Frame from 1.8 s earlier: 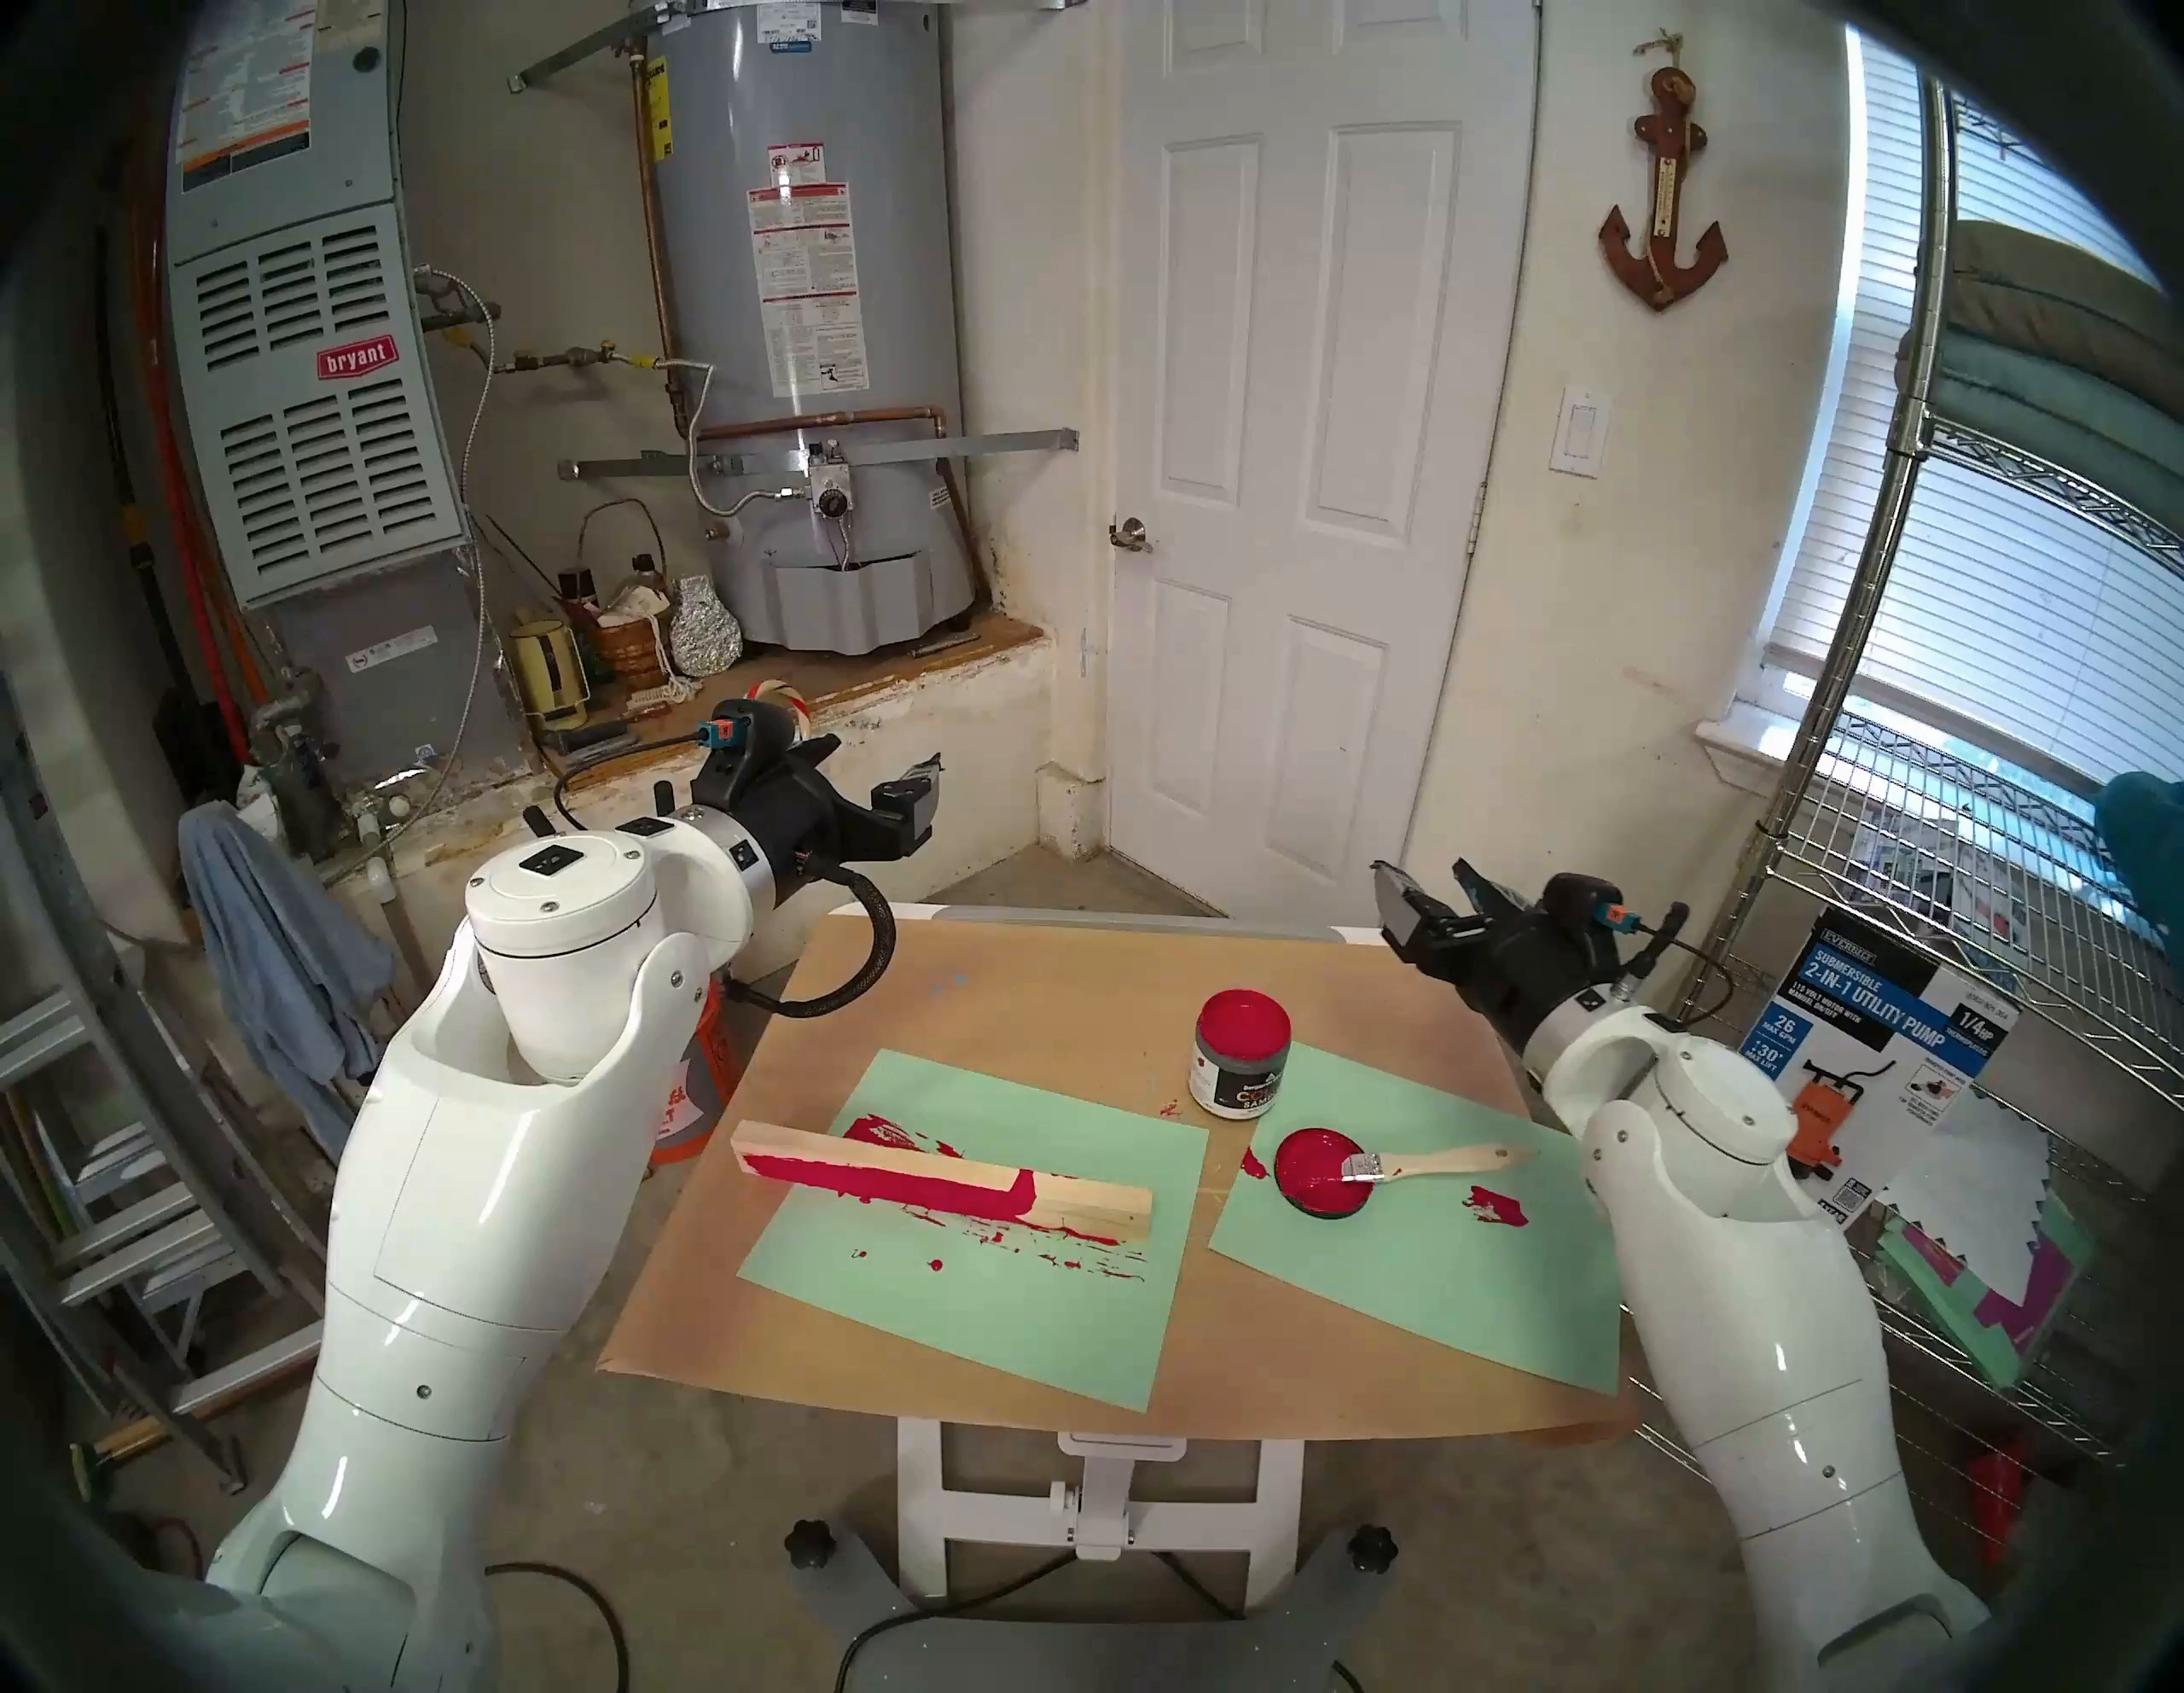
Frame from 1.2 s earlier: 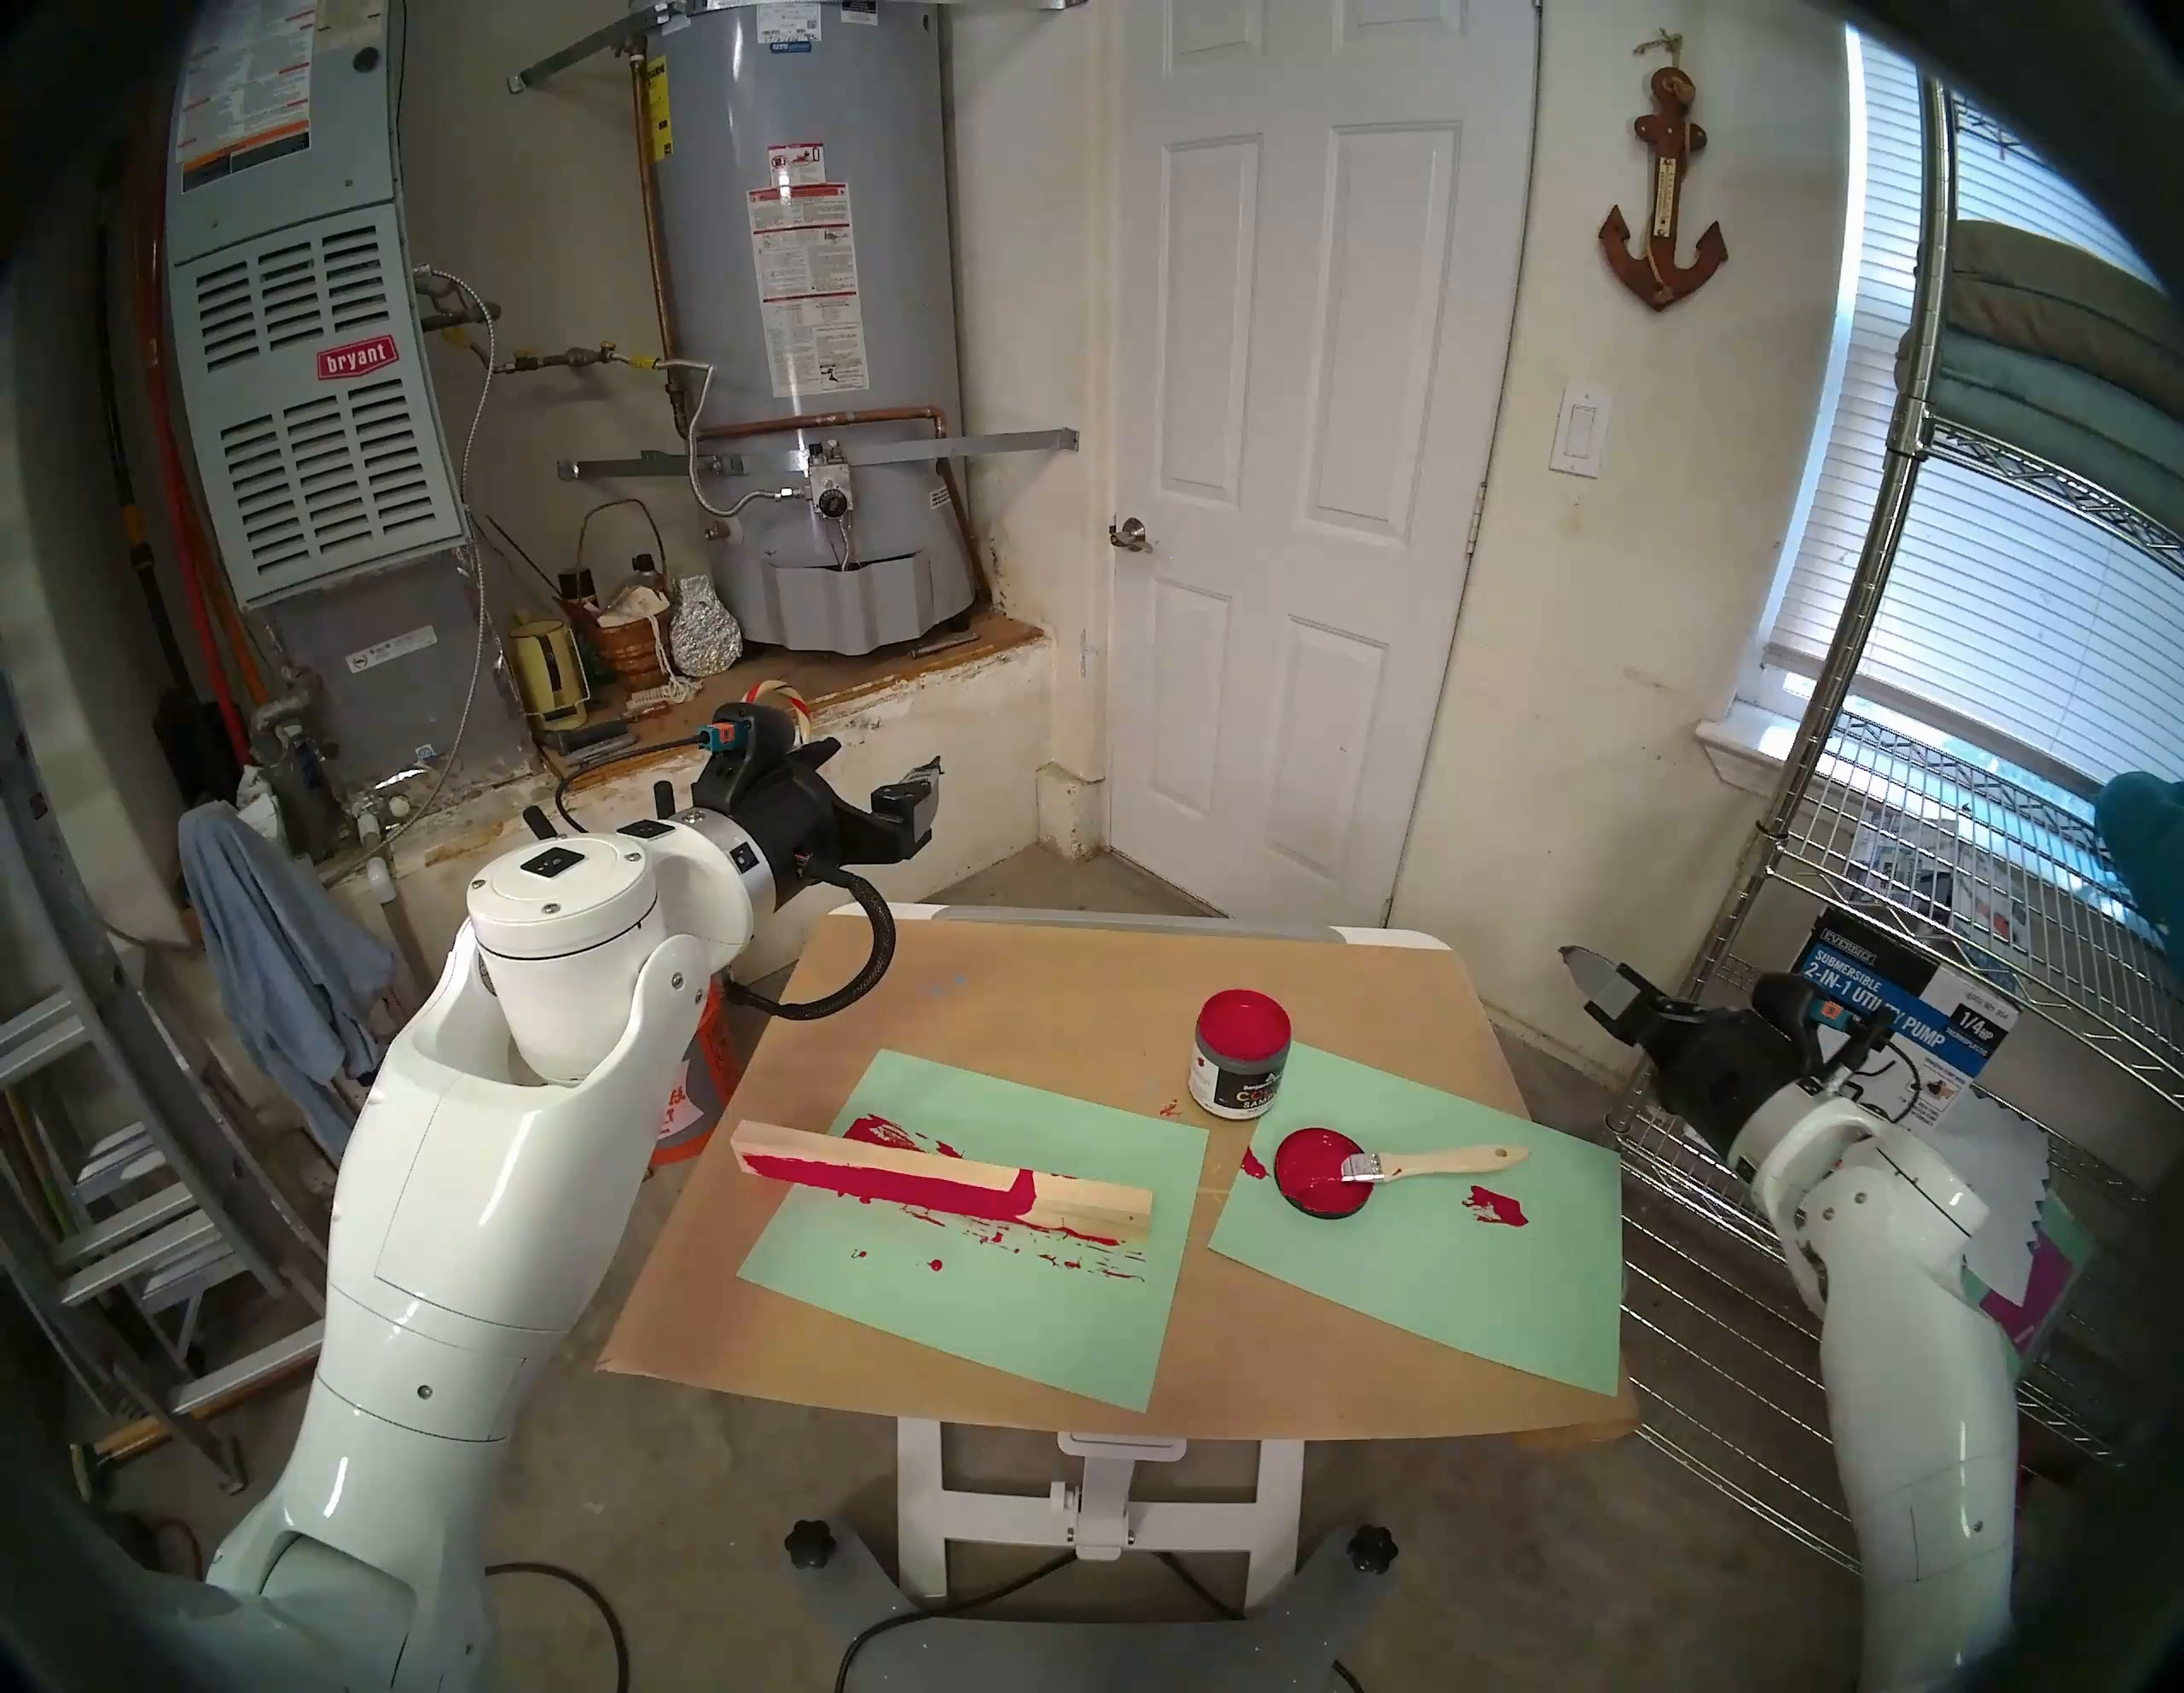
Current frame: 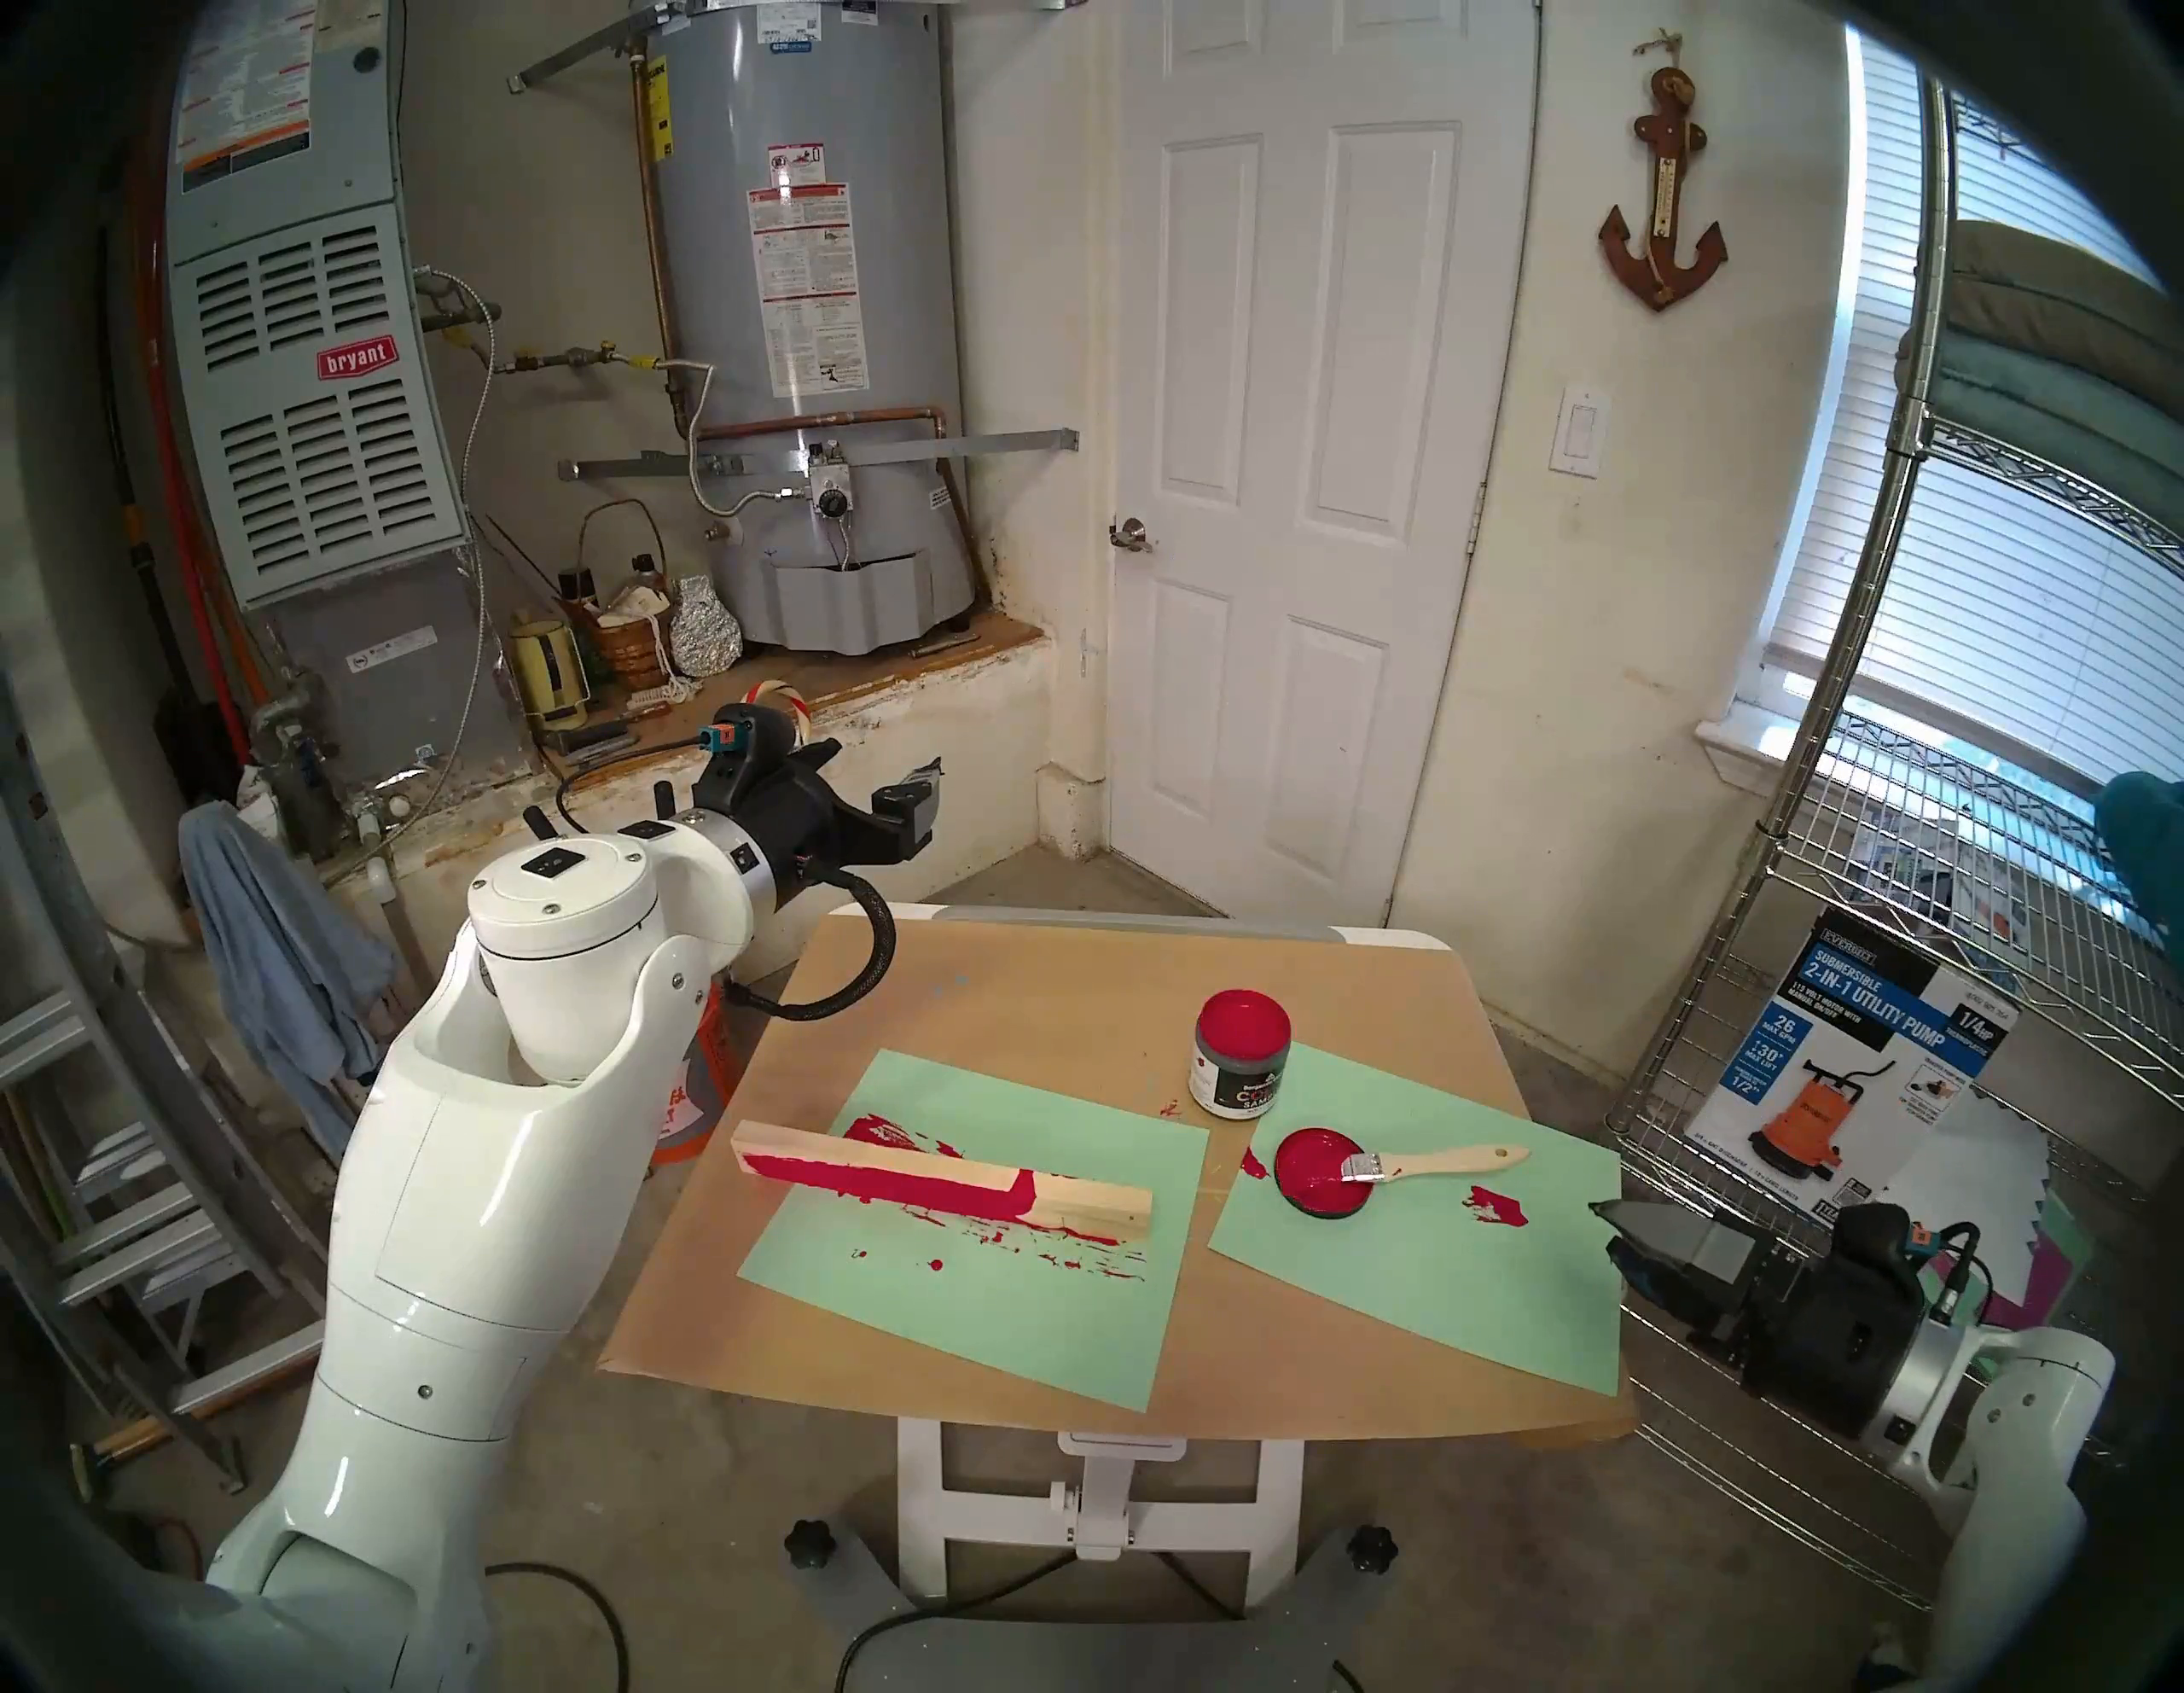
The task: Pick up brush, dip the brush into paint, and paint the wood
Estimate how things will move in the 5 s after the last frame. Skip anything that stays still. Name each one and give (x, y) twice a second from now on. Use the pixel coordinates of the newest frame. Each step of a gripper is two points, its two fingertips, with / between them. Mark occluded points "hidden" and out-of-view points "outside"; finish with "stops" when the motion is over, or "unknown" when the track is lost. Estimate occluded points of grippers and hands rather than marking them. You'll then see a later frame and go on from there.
robot's right gripper: (1611, 1244)/(1598, 1198) (1561, 1266)/(1538, 1217) (1536, 1238)/(1508, 1185) (1520, 1207)/(1491, 1152) (1512, 1187)/(1480, 1132) (1506, 1172)/(1475, 1116) (1492, 1163)/(1462, 1107) (1482, 1156)/(1453, 1100) (1479, 1153)/(1453, 1103) stops

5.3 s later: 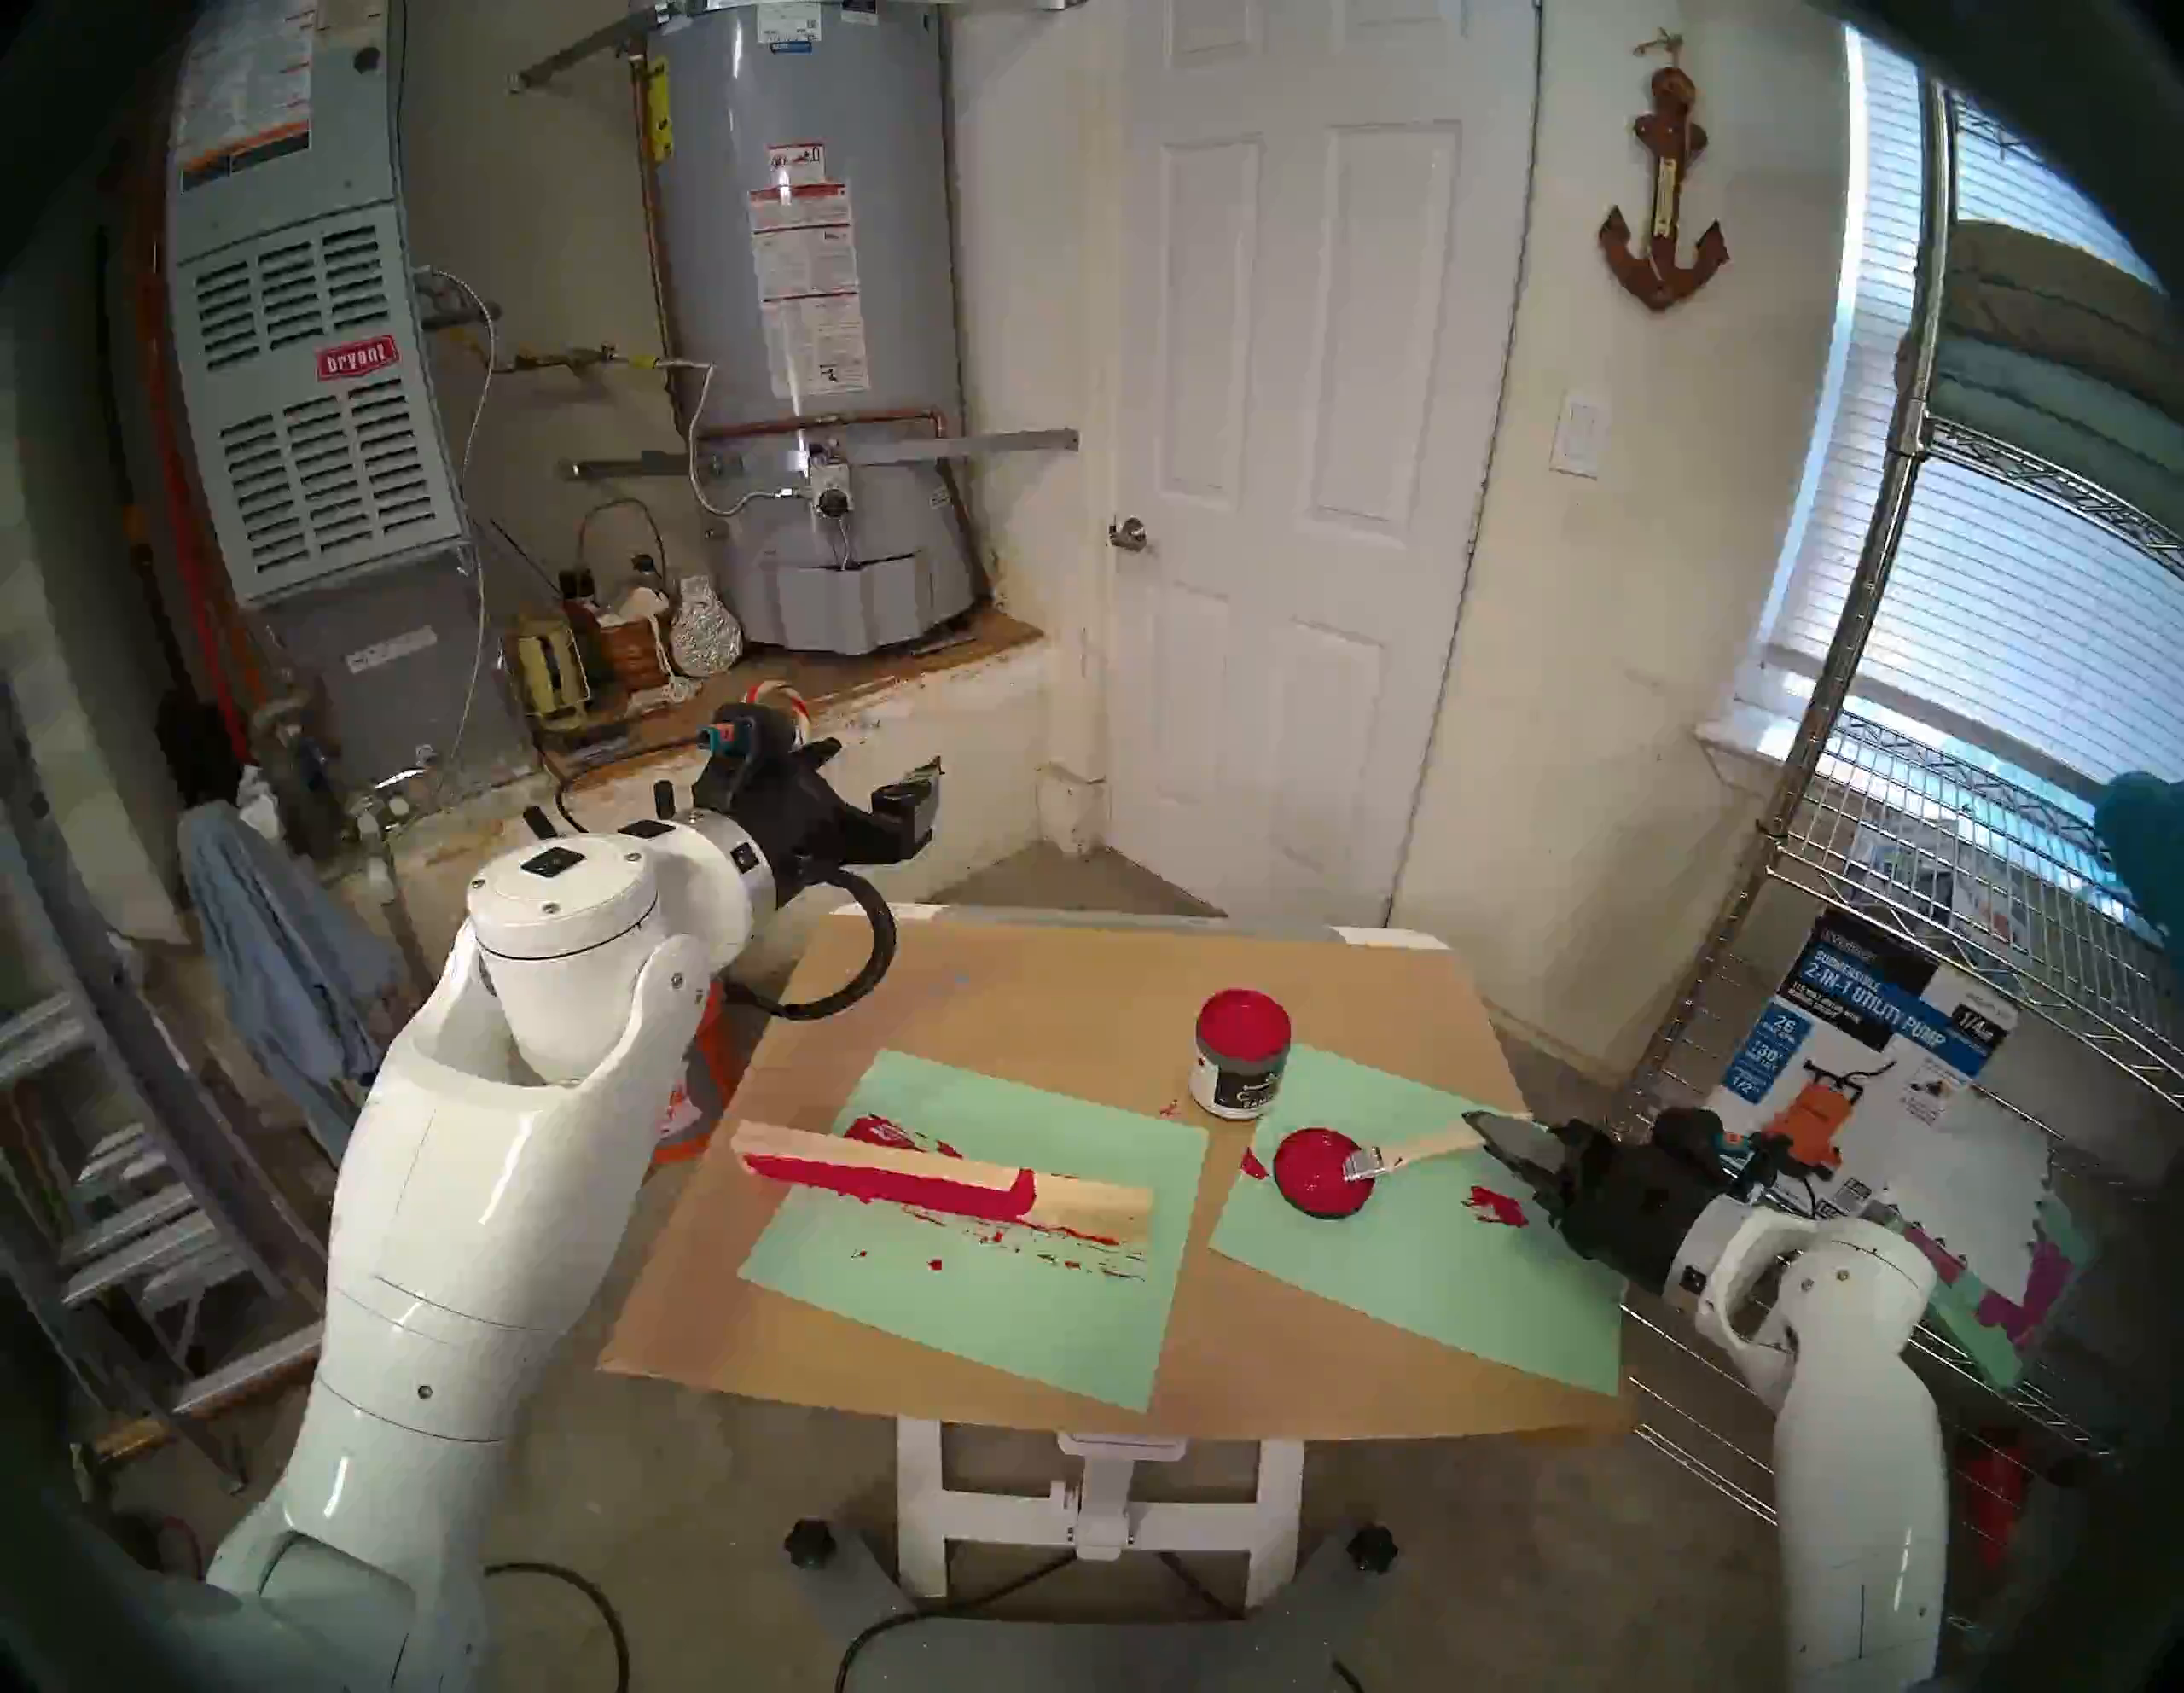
wooden-handled paintbrush: (1413, 1150) (1440, 1140) (1446, 1146) (1451, 1137) (1458, 1116) (1465, 1082) (1454, 1006) (1387, 965) (1328, 928) (1296, 911) (1289, 919)
robot's right gripper: (1471, 1124)/(1467, 1116) (1502, 1110)/(1502, 1108) (1503, 1112)/(1503, 1110) (1520, 1107)/(1519, 1105) (1542, 1082)/(1541, 1080) (1539, 1052)/(1538, 1051) (1546, 965)/(1545, 964) (1440, 898)/(1438, 898) (1375, 879)/(1371, 880) (1330, 861)/(1327, 862) (1322, 859)/(1319, 860)

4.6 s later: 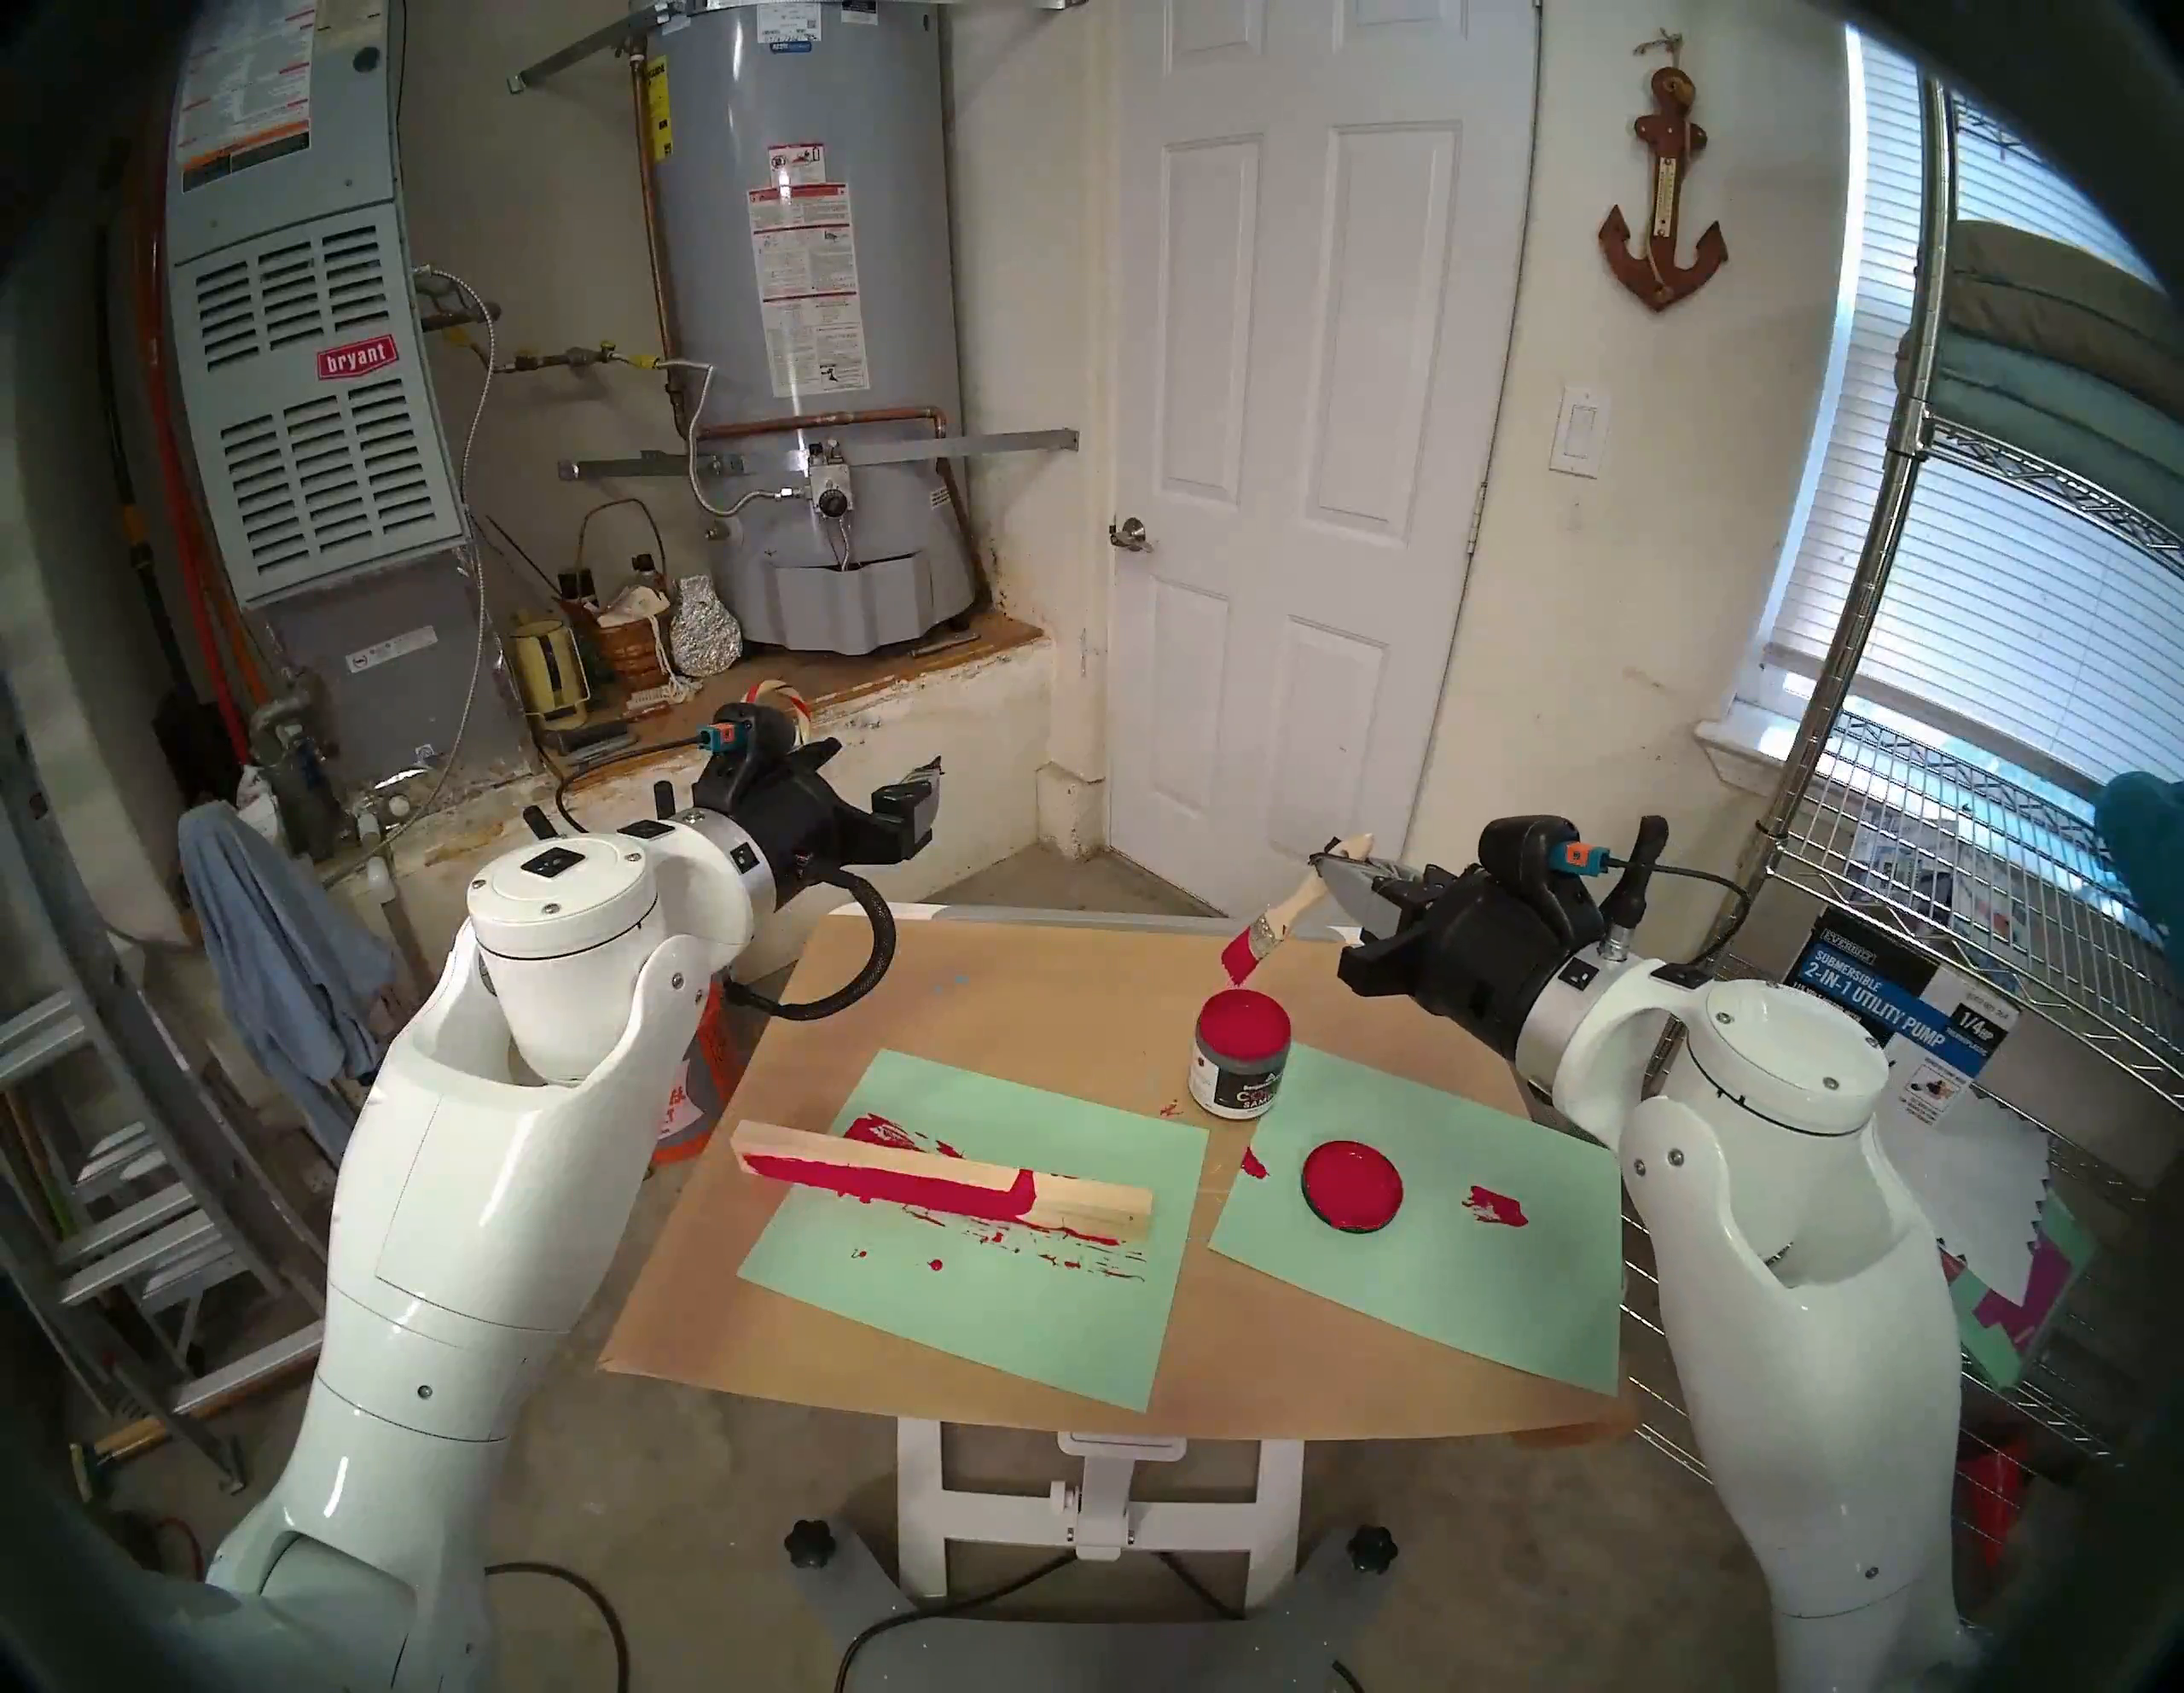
wooden-handled paintbrush: (1290, 908) (1288, 922) (1287, 936) (1282, 960) (1277, 987) (1282, 971) (1294, 948) (1297, 943) (1300, 937) (1300, 934) (1299, 956)
robot's right gripper: (1330, 857)/(1326, 858) (1322, 864)/(1319, 865) (1318, 890)/(1315, 891) (1310, 911)/(1307, 912) (1281, 959)/(1277, 960) (1300, 924)/(1297, 924) (1325, 904)/(1321, 905) (1338, 897)/(1335, 898) (1342, 887)/(1338, 888) (1345, 880)/(1342, 880) (1335, 907)/(1331, 907)

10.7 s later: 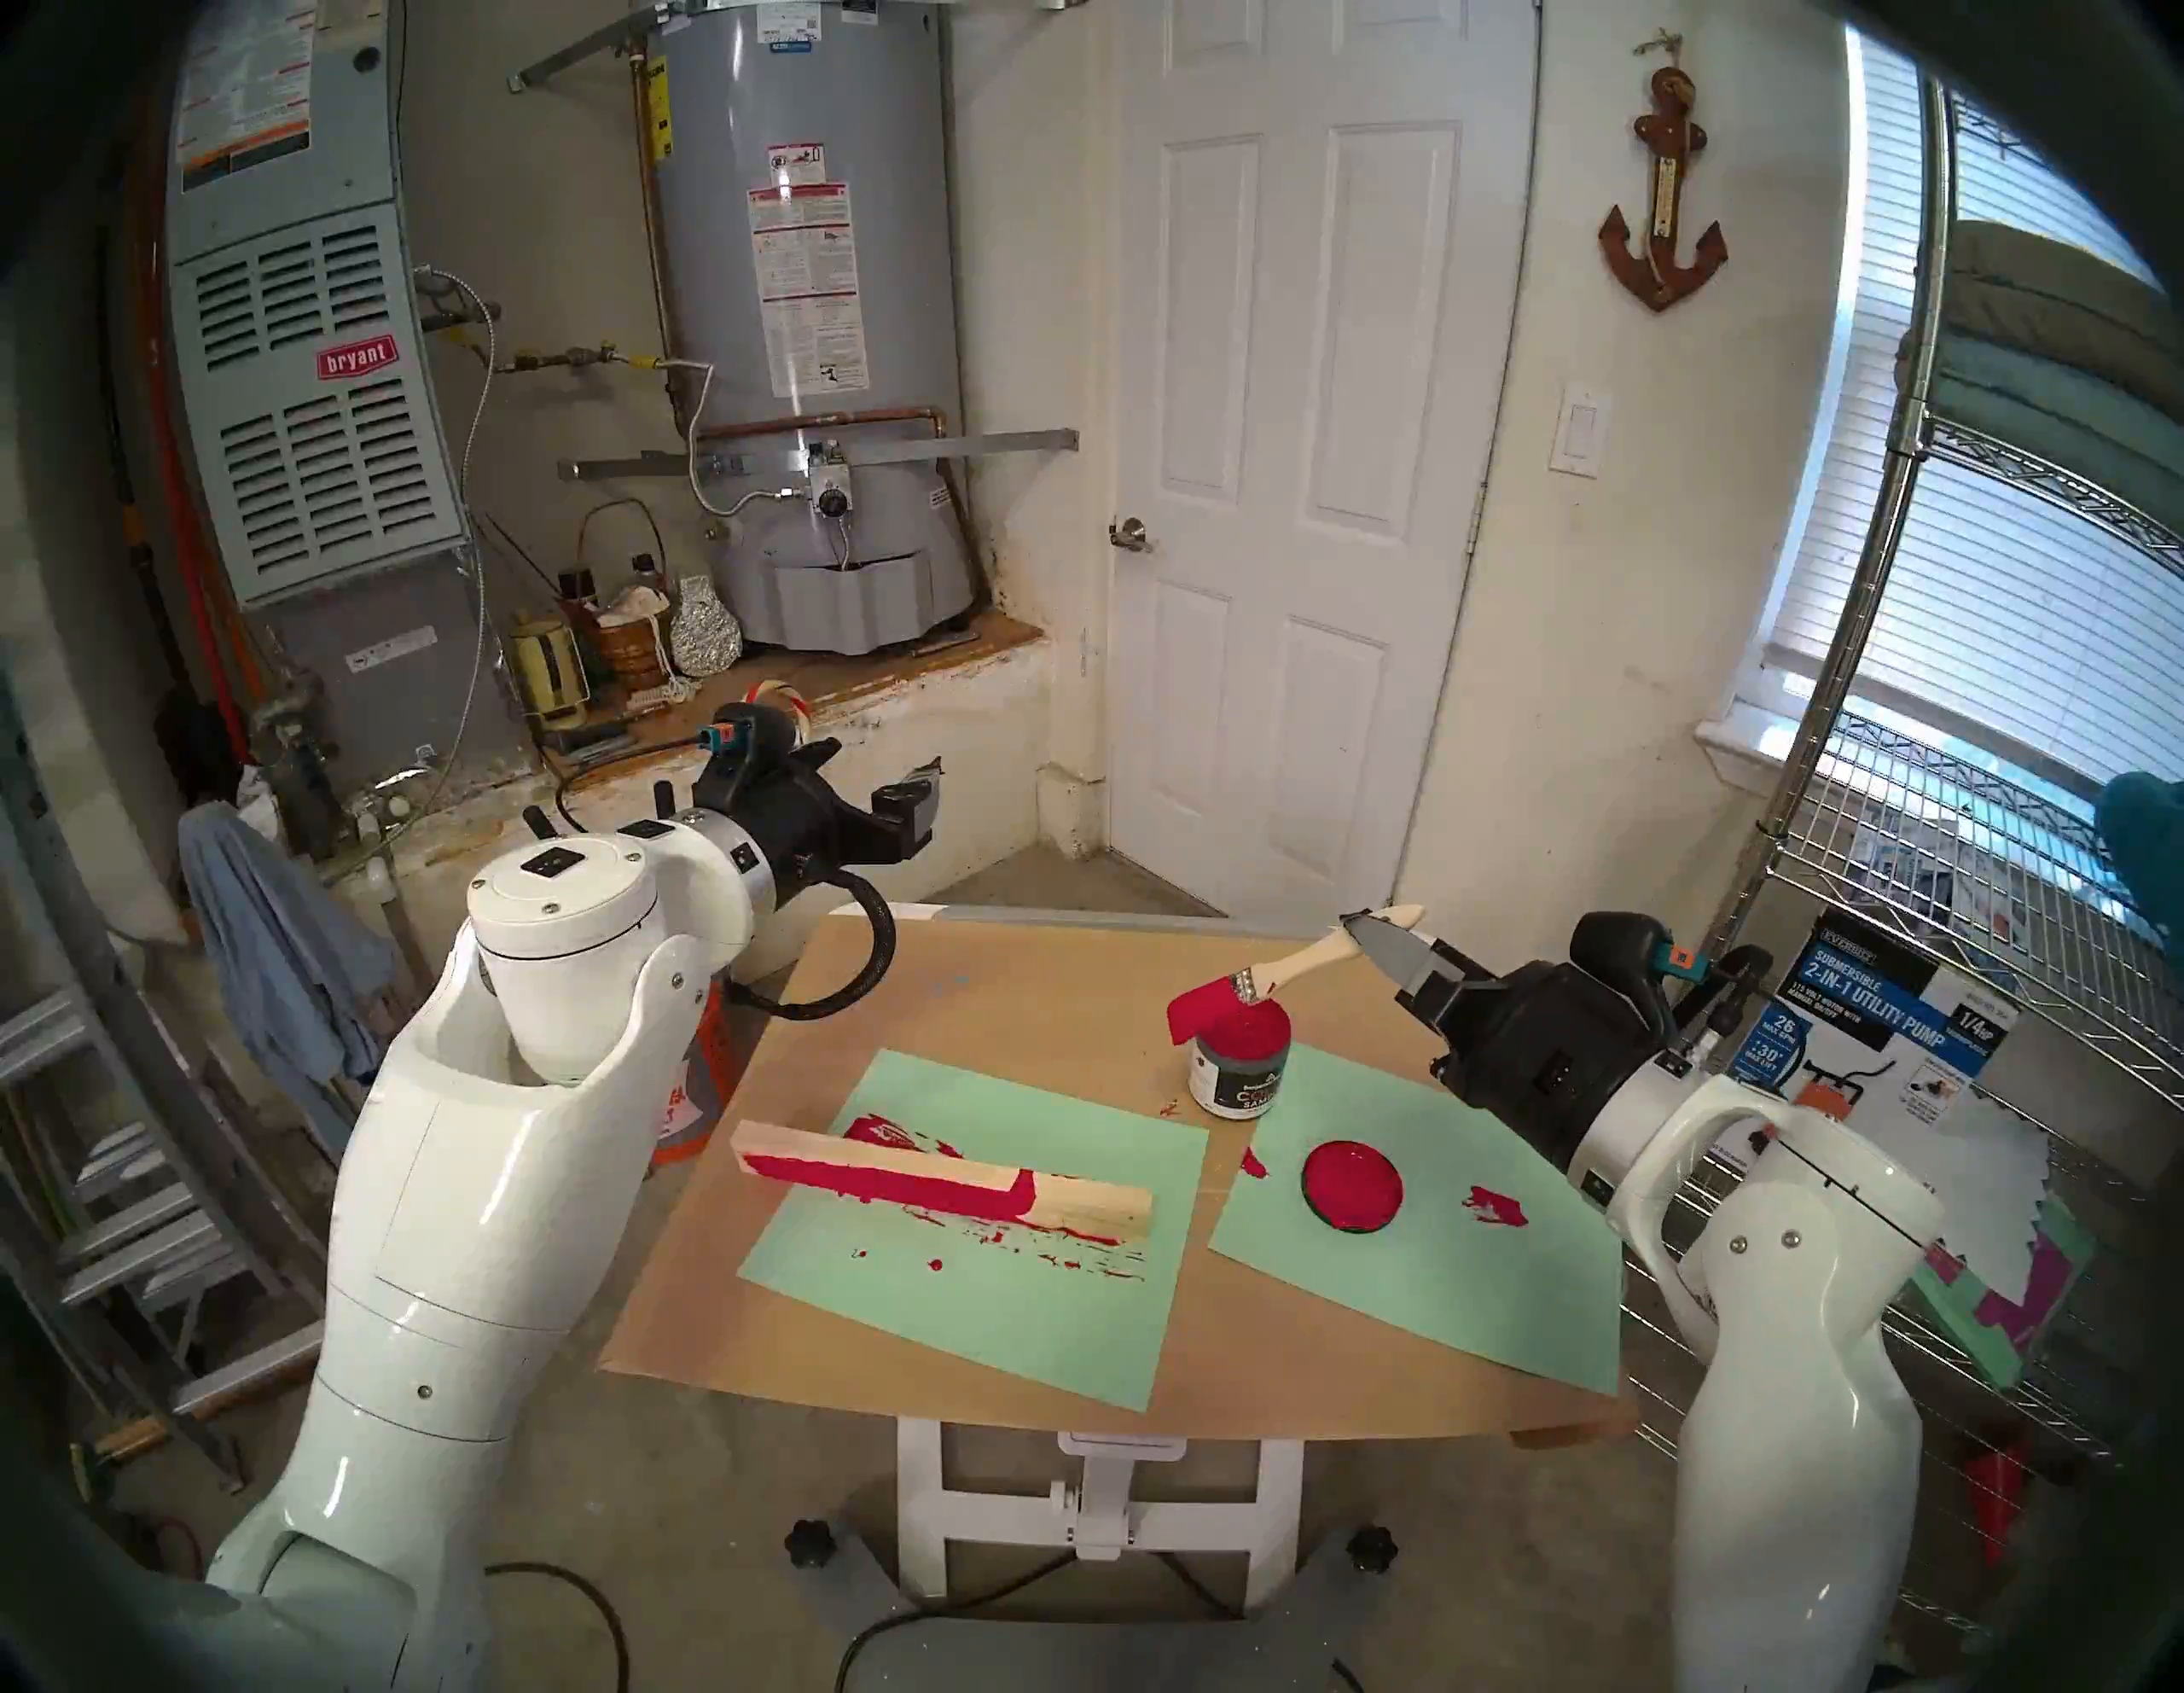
wooden-handled paintbrush: (1287, 969) (1205, 1025) (1123, 1081) (1041, 1137) (1003, 1123) (966, 1109) (928, 1096) (920, 1099) stops
robot's left gripper: (838, 738)/(937, 757) (838, 738)/(937, 757) (838, 738)/(937, 757) (838, 738)/(937, 757) (838, 738)/(937, 757) (838, 738)/(937, 757) (838, 738)/(937, 757) (838, 738)/(937, 757) (794, 731)/(896, 750) (748, 740)/(851, 757) (744, 728)/(846, 746)
robot's right gripper: (1363, 917)/(1360, 916) (1262, 1001)/(1259, 1000) (1170, 1062)/(1167, 1060) (1115, 1104)/(1113, 1102) (1087, 1082)/(1085, 1080) (1028, 1079)/(1025, 1077) (999, 1067)/(997, 1065) (985, 1072)/(983, 1070) (981, 1073)/(978, 1071) (957, 1082)/(955, 1080) (963, 1087)/(960, 1085)

